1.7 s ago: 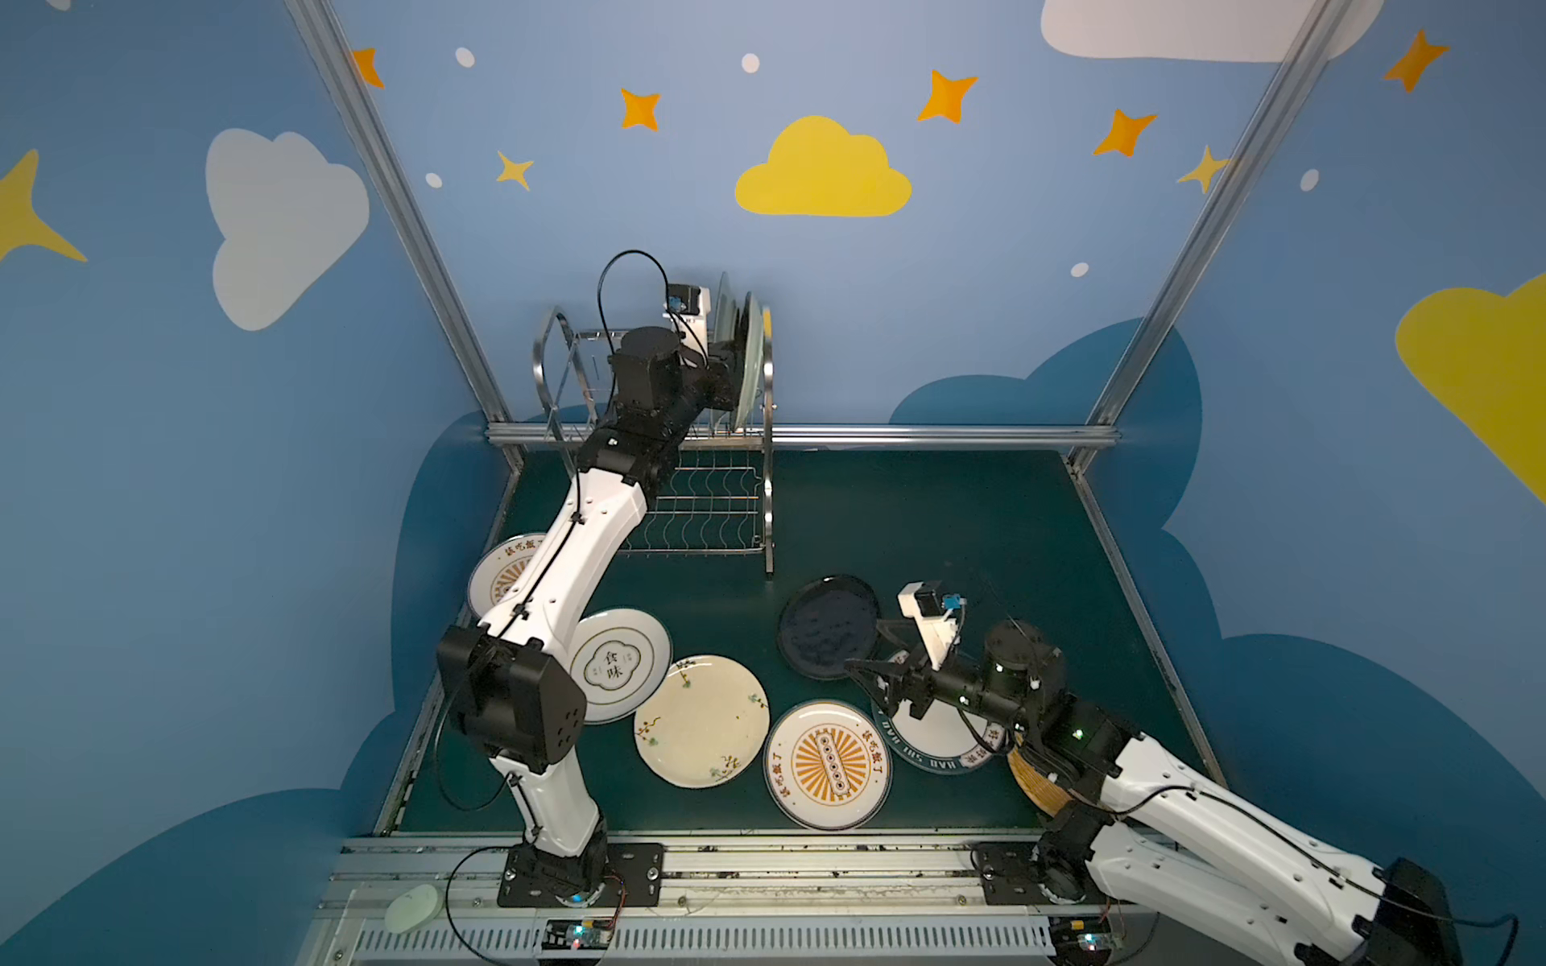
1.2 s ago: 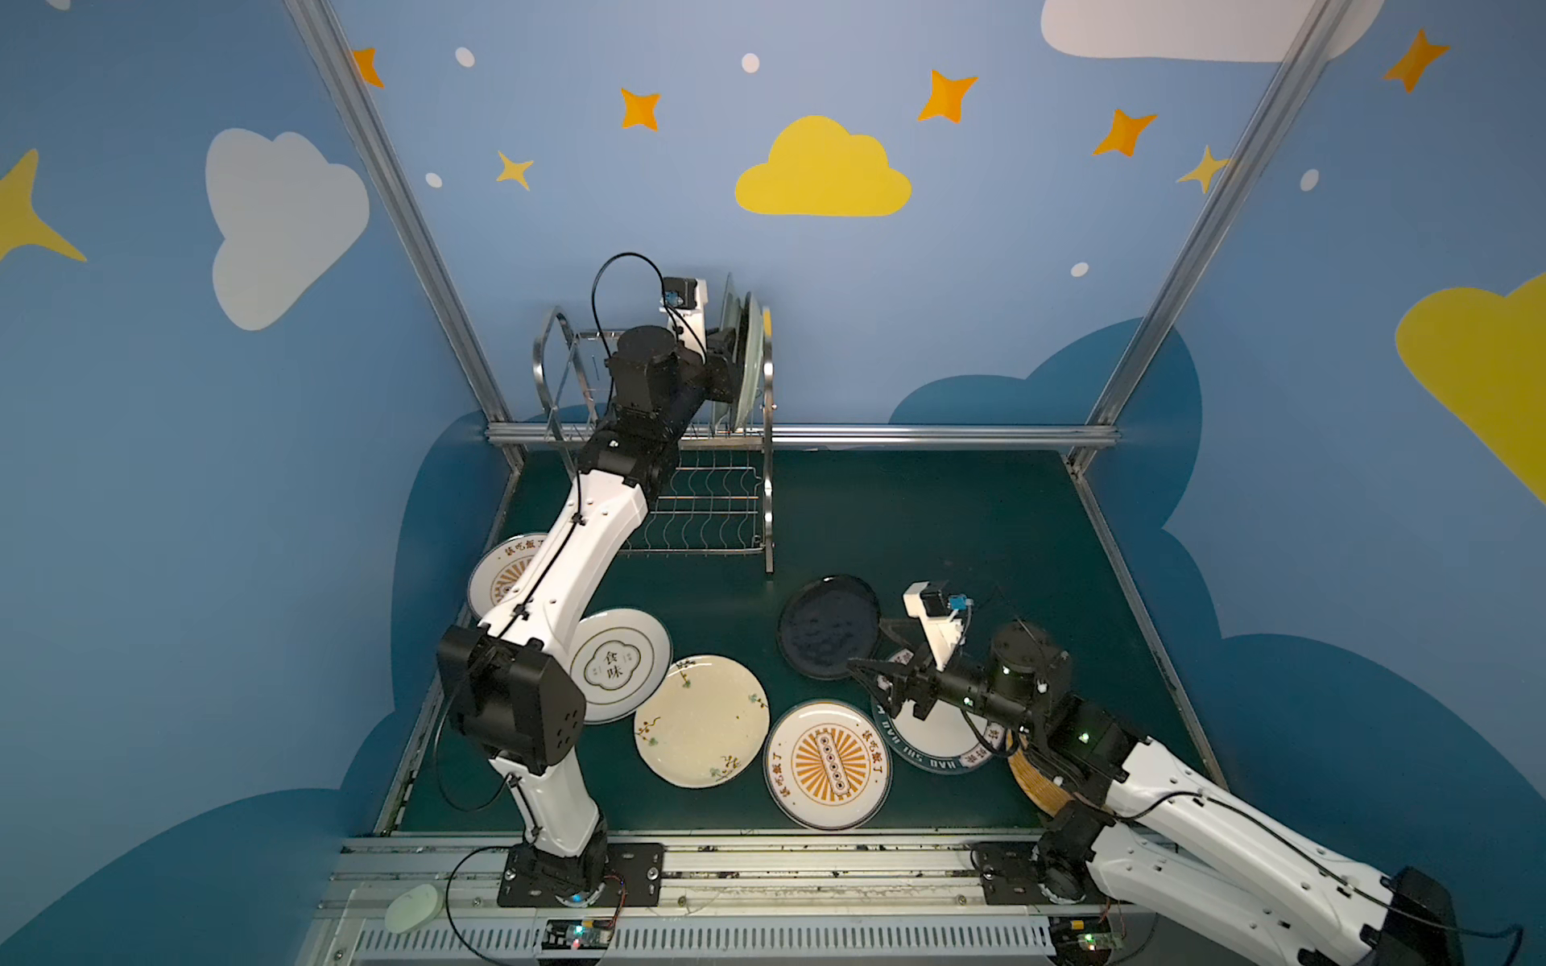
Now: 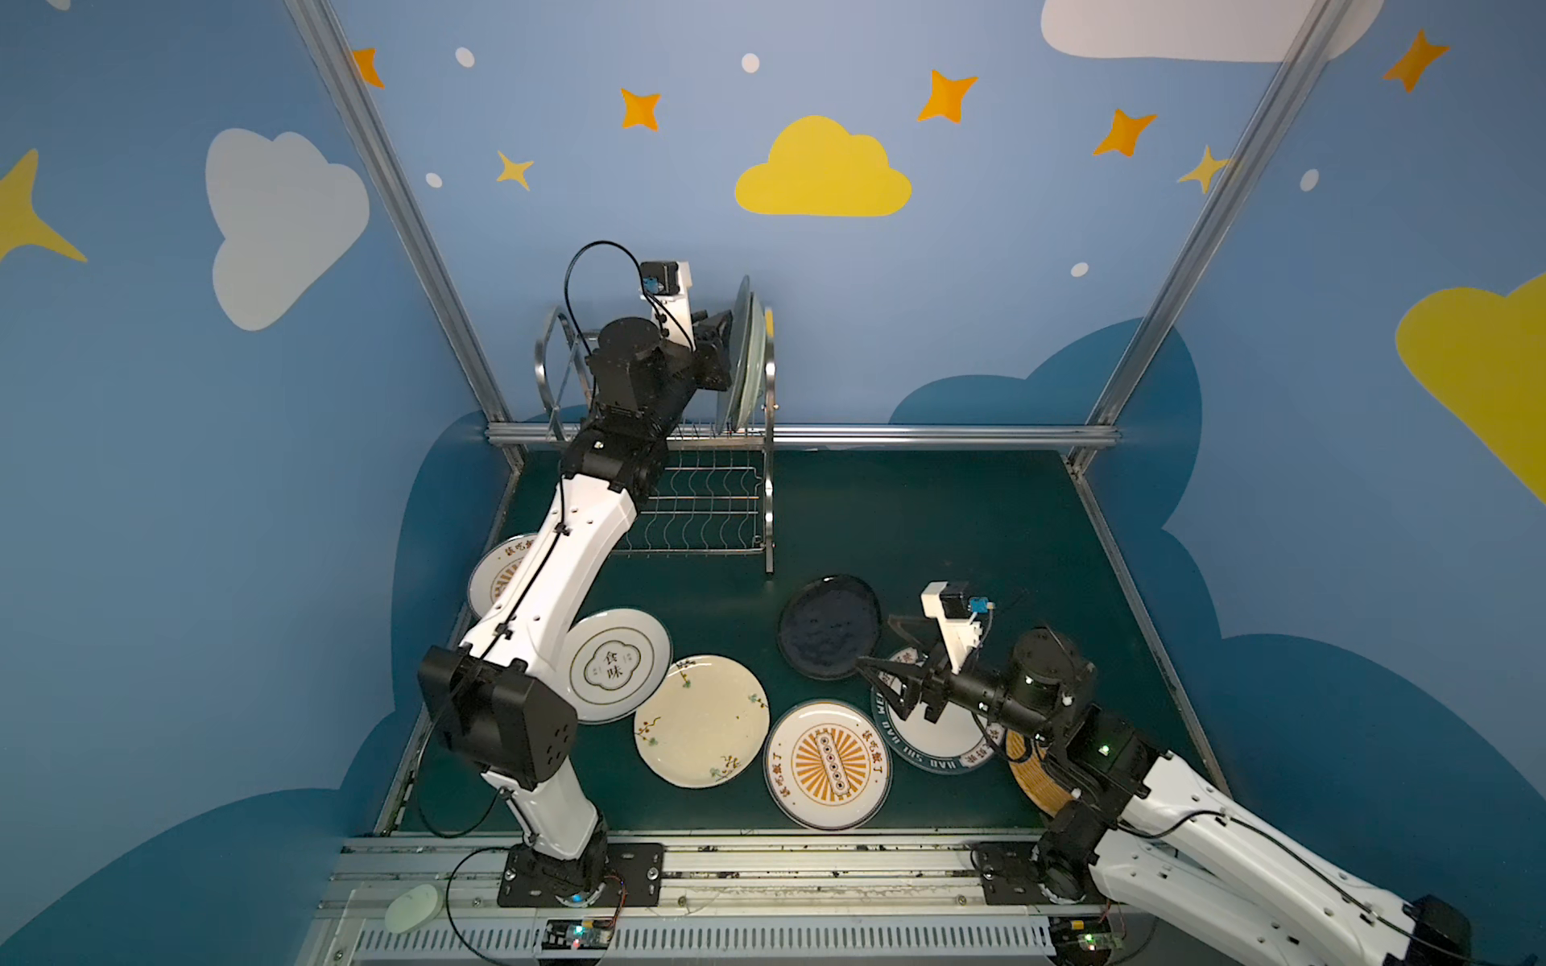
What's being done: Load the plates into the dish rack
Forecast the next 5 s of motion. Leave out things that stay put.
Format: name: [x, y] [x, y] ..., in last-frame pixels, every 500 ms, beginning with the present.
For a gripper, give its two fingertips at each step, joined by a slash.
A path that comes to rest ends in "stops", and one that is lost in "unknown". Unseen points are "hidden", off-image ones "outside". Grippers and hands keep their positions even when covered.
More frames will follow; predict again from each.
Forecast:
orange woven plate: [1060, 758] [1060, 758] [1060, 758] [1060, 758] [1060, 758] [1060, 758] [1060, 758] [1060, 755] [1060, 735] [1058, 700] [1058, 693]
left gripper: [703, 316]/[730, 314] [693, 332]/[719, 326] [679, 398]/[707, 390] [663, 497]/[694, 488] [678, 566]/[707, 560] [700, 628]/[727, 625] [699, 635]/[724, 636] stops
right gripper: [860, 662]/[889, 621] [869, 655]/[903, 614] [875, 650]/[911, 620] [881, 646]/[915, 635] [938, 665]/[968, 654] [1007, 691]/[1034, 674] [1006, 686]/[1032, 670] [1002, 670]/[1030, 654] [994, 647]/[1021, 630] [986, 623]/[1007, 604] [999, 600]/[1020, 584]

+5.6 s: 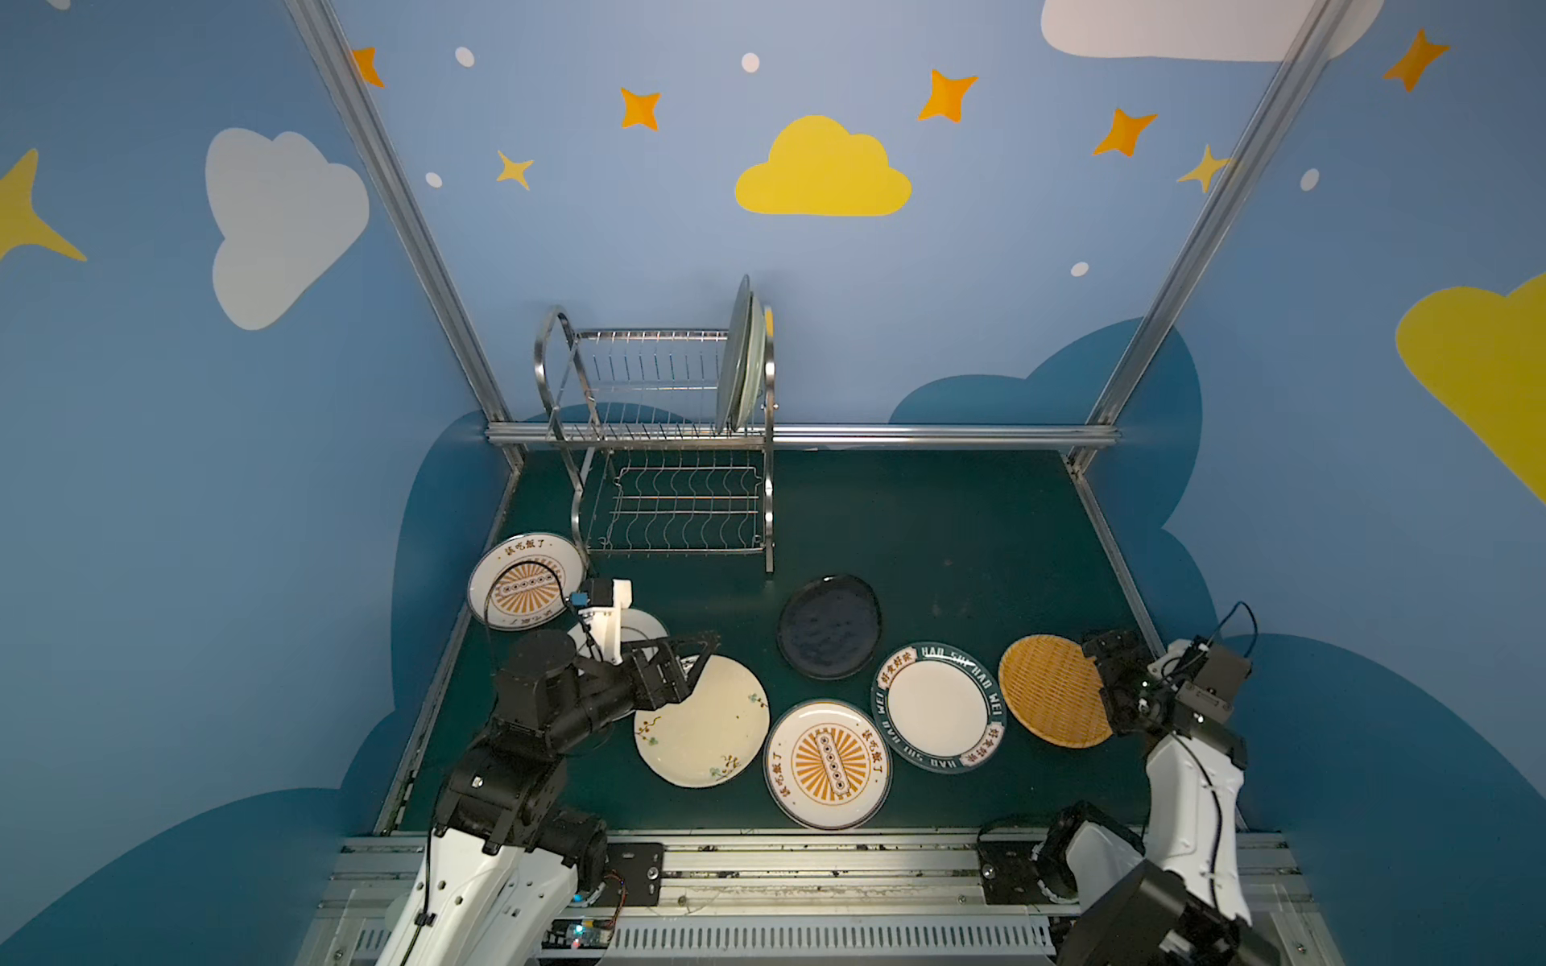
orange woven plate: [1058, 691] [1058, 691] [1053, 683] [1040, 660] [1028, 637] [1027, 631] [1028, 627] [1029, 623] [1034, 582] [964, 553] [930, 563]
left gripper: [696, 638]/[720, 640] [699, 638]/[724, 640] [700, 638]/[725, 640] [700, 638]/[724, 640] [697, 638]/[721, 640] [695, 637]/[719, 640] [694, 636]/[718, 639] [693, 635]/[717, 638] [696, 633]/[720, 635] [730, 630]/[754, 633] [850, 647]/[867, 652]
right gripper: [1082, 645]/[1102, 635] [1091, 675]/[1101, 681] [1082, 673]/[1088, 694] [1060, 658]/[1068, 681] [1042, 652]/[1052, 674] [1040, 652]/[1049, 668] [1042, 651]/[1050, 665] [1044, 650]/[1051, 662] [1051, 611]/[1058, 621] [988, 577]/[995, 587] [959, 584]/[966, 594]

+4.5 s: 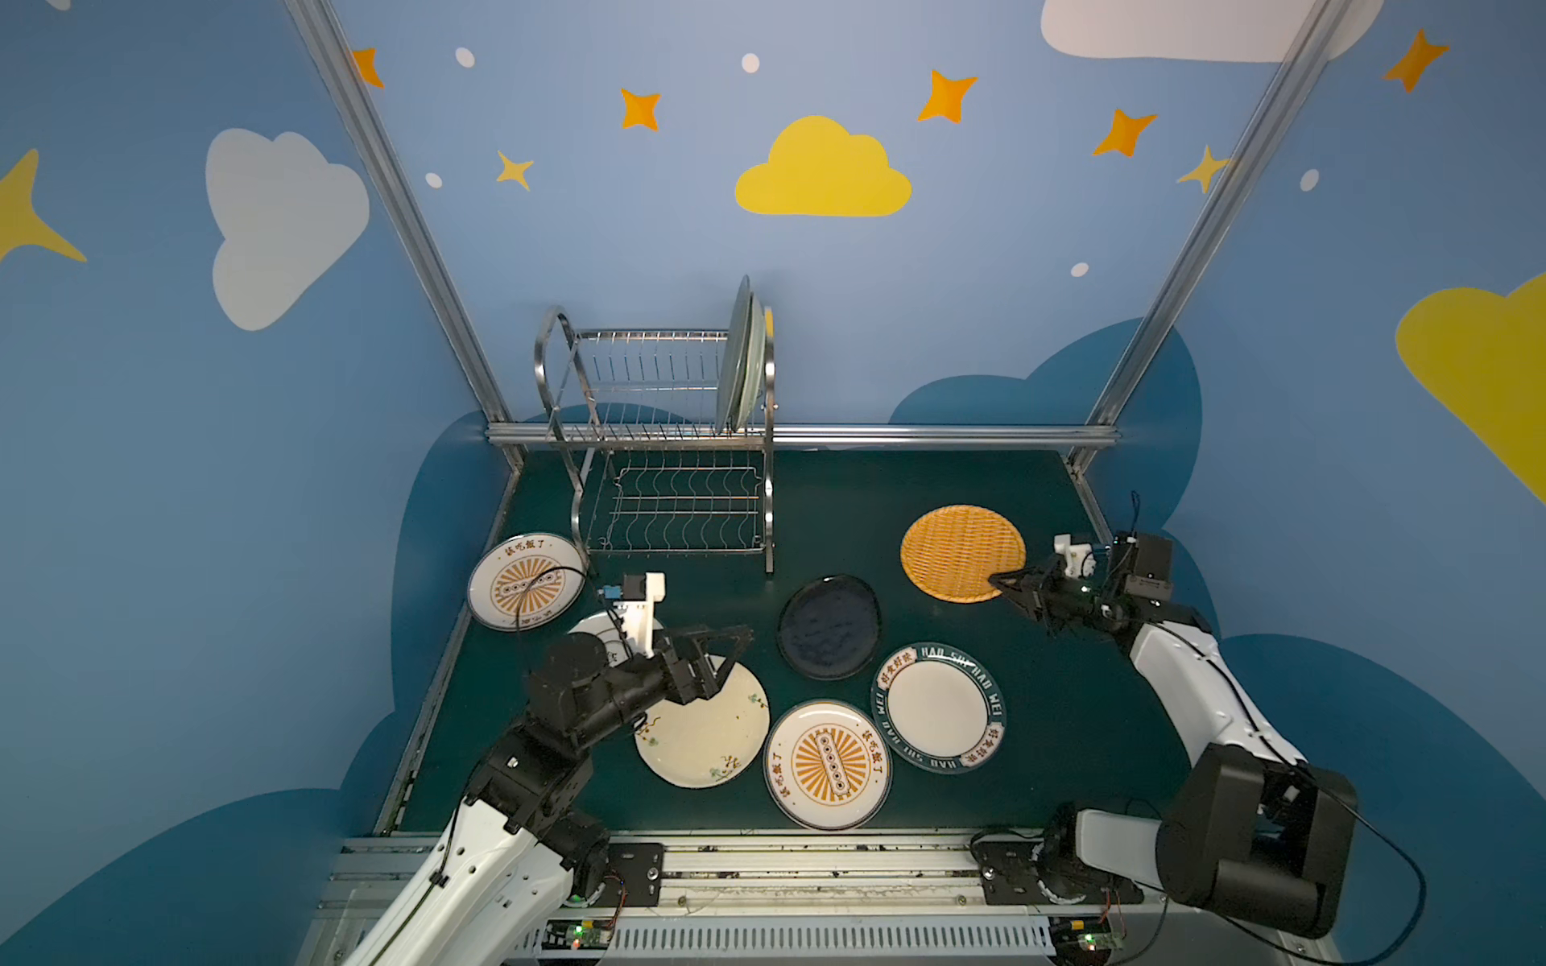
orange woven plate: [964, 553] [930, 563] [920, 569] [913, 571] [910, 575] [908, 575] [906, 579] [896, 588] [885, 591] [870, 584] [840, 551]
left gripper: [730, 630]/[754, 633] [850, 647]/[867, 652] [907, 655]/[915, 670] [926, 632]/[933, 651] [920, 611]/[925, 627] [918, 609]/[922, 623] [918, 613]/[921, 621] [910, 619]/[912, 626] [900, 620]/[902, 628] [883, 613]/[887, 621] [845, 584]/[850, 591]
right gripper: [988, 577]/[995, 587] [959, 584]/[966, 594] [949, 588]/[956, 598] [943, 590]/[951, 599] [939, 592]/[946, 601] [937, 594]/[944, 602] [937, 594]/[944, 603] [936, 589]/[944, 607] [935, 579]/[945, 608] [939, 569]/[952, 605] [941, 570]/[957, 602]

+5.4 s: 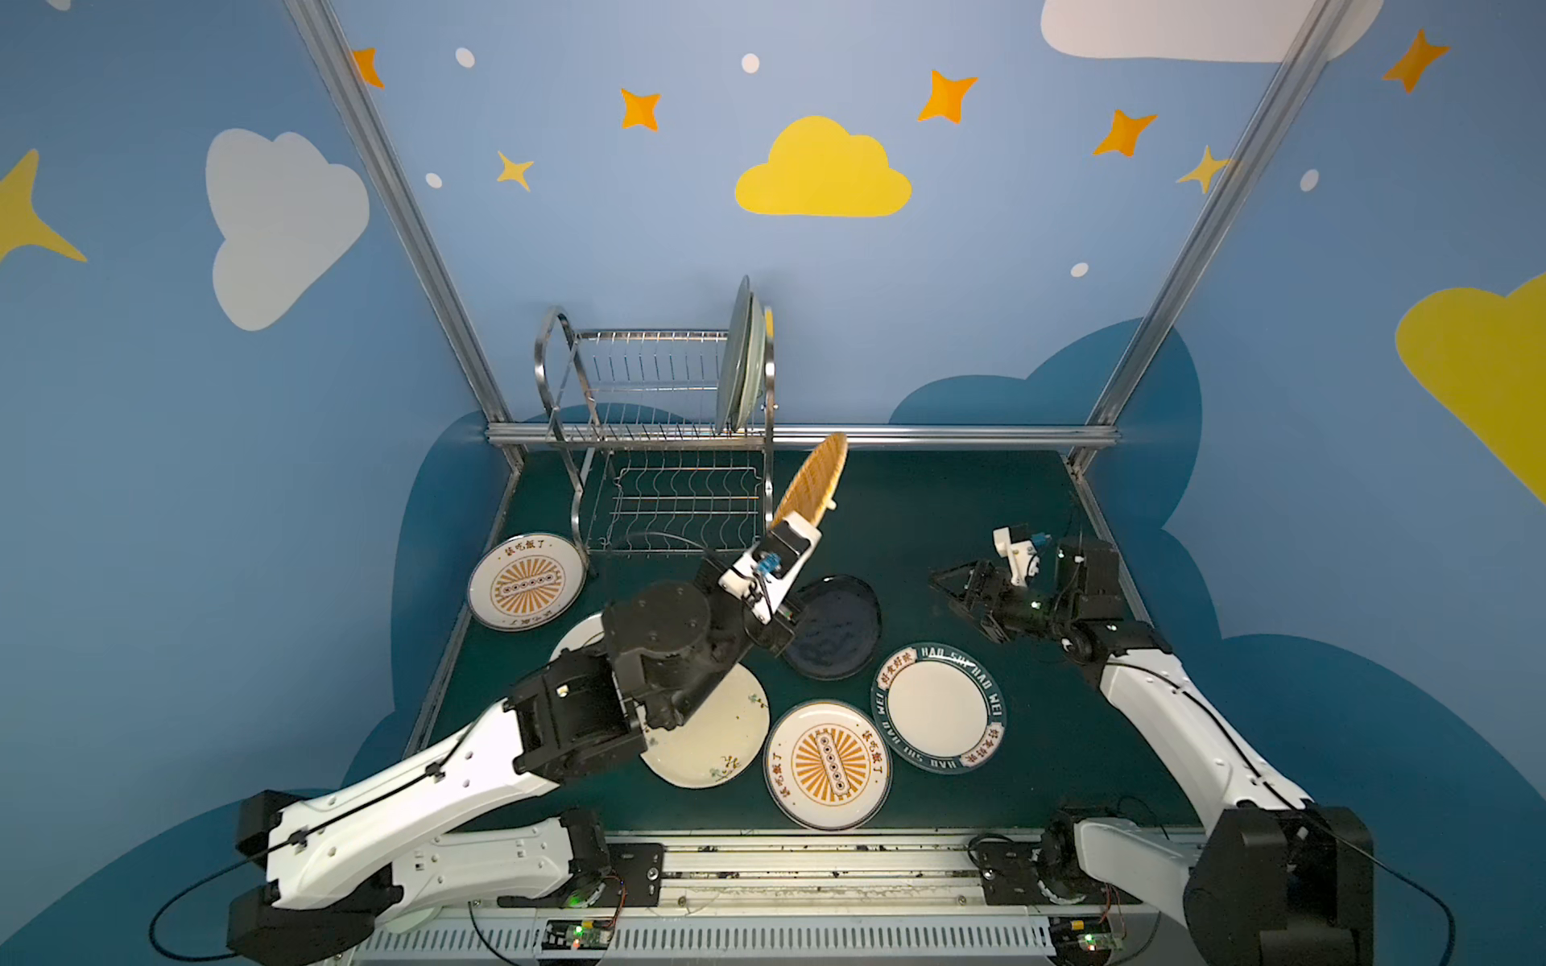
orange woven plate: [809, 488] [717, 382] [655, 333] [683, 345] [701, 348] [705, 360] [710, 359] stops
left gripper: [802, 526]/[809, 531] [715, 420]/[725, 420] [652, 341]/[662, 338] [674, 338]/[684, 336] [694, 338]/[704, 338] [700, 348]/[708, 348] [708, 349]/[715, 349] [708, 352]/[715, 352] [708, 361]/[716, 361] stops
right gripper: [928, 575]/[947, 604] [903, 592]/[920, 618] [884, 635]/[913, 623] [878, 640]/[908, 621] [874, 643]/[905, 623] [872, 645]/[903, 625] [872, 645]/[903, 625] [874, 646]/[905, 625] [878, 648]/[909, 626] stops

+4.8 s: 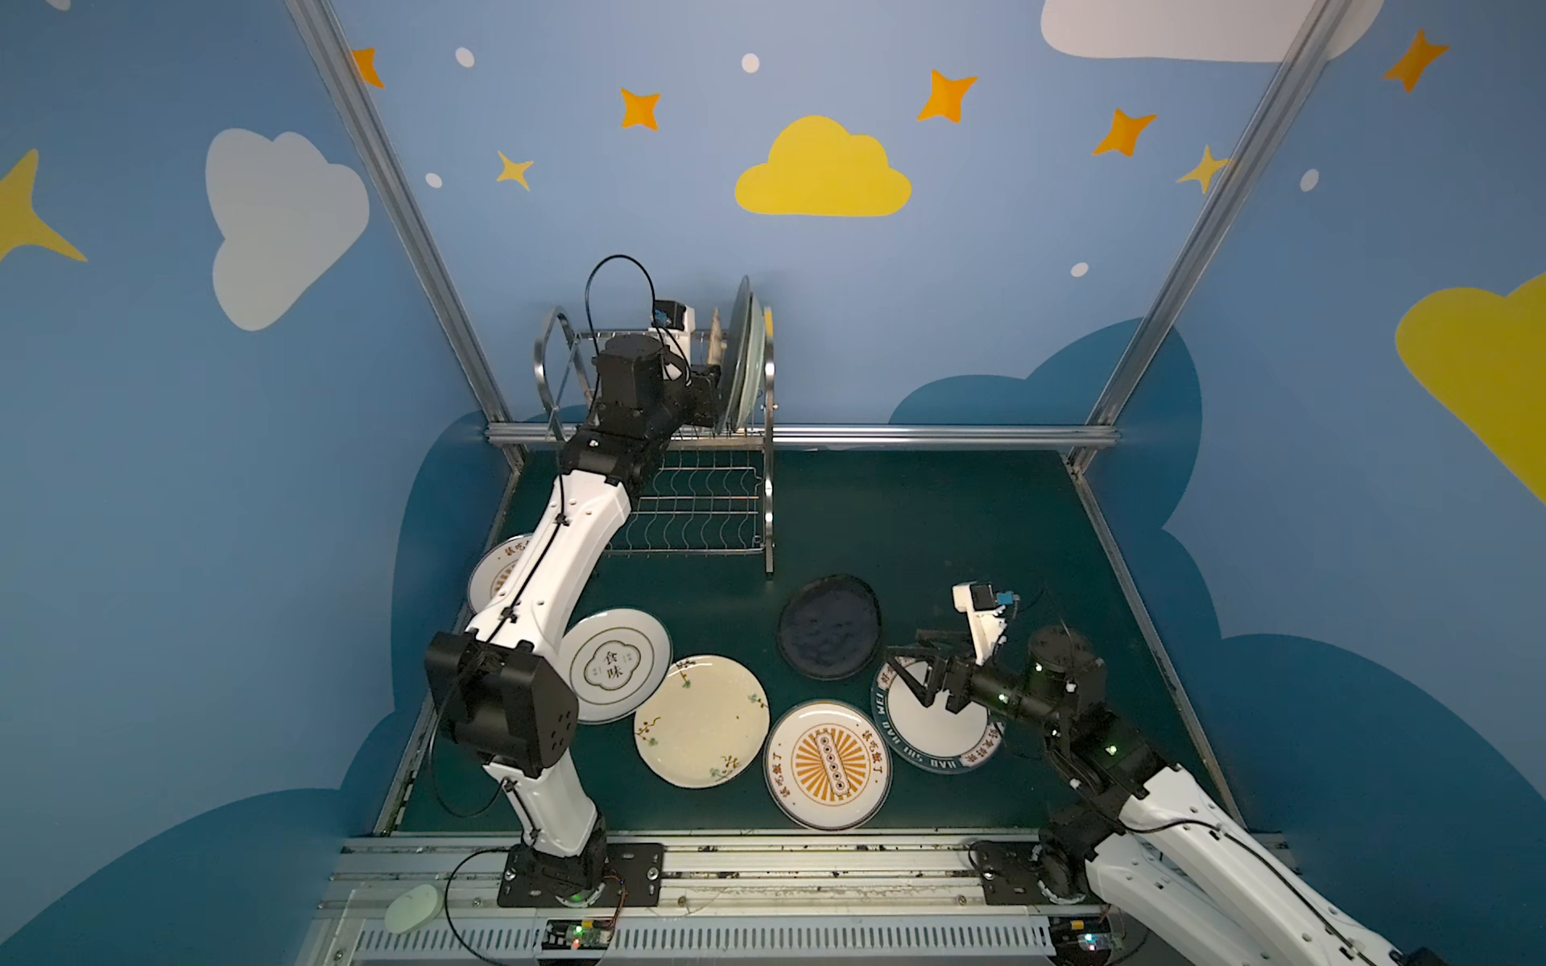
left gripper: [710, 367]/[720, 367] [708, 367]/[727, 367] [706, 363]/[731, 365] [703, 358]/[730, 359] [676, 332]/[702, 328] [665, 390]/[693, 383] [673, 478]/[701, 472] [699, 580]/[727, 578] [709, 621]/[735, 622] stops
right gripper: [882, 652]/[916, 630] [886, 652]/[918, 630] [889, 652]/[920, 630] [889, 654]/[922, 630] [889, 654]/[923, 630] [888, 653]/[923, 630] [899, 654]/[932, 637] [930, 660]/[957, 653] [951, 670]/[972, 667] [965, 685]/[982, 680] [976, 697]/[988, 697]

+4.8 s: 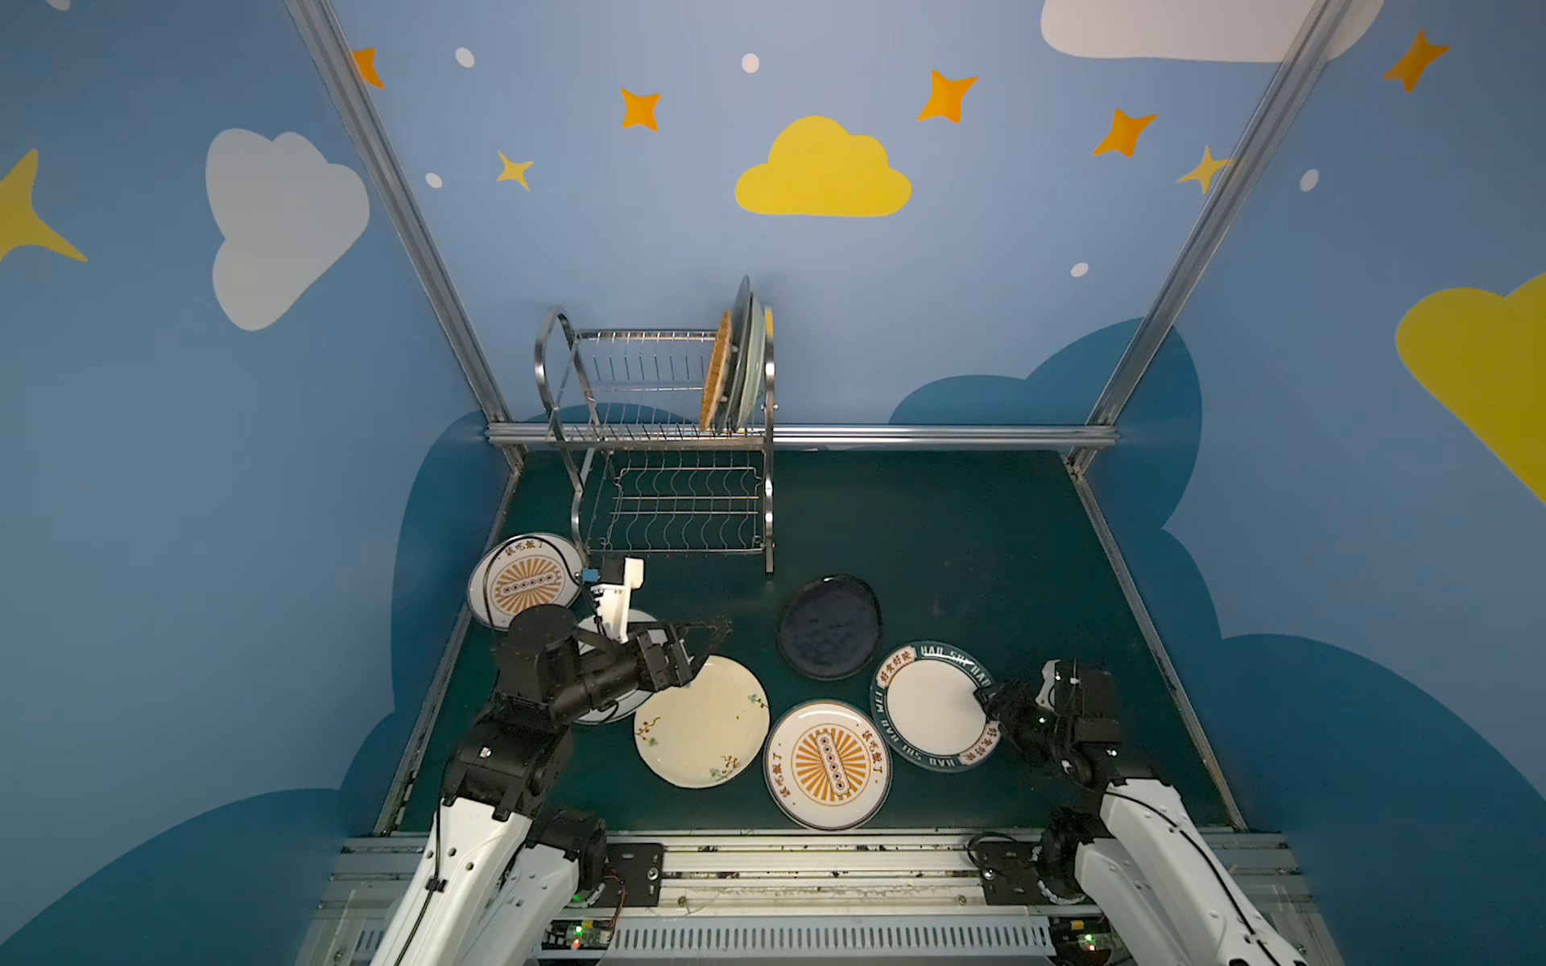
white plate with green lettered rim: [935, 705] [931, 698] [929, 686] [932, 675] [934, 666] [929, 638] [903, 610] [865, 604] stops
left gripper: [705, 623]/[730, 625] [703, 623]/[729, 625] [702, 623]/[727, 625] [700, 623]/[726, 625] [695, 622]/[722, 624] [688, 622]/[715, 622] [692, 622]/[718, 621] [736, 627]/[759, 627] [826, 650]/[843, 654] [862, 662]/[872, 676] [867, 652]/[874, 669]
right gripper: [974, 693]/[988, 688] [978, 702]/[988, 707] [979, 706]/[989, 711] [984, 698]/[991, 705] [987, 684]/[994, 692] [982, 652]/[989, 659] [957, 617]/[964, 624] [918, 600]/[925, 607] stops

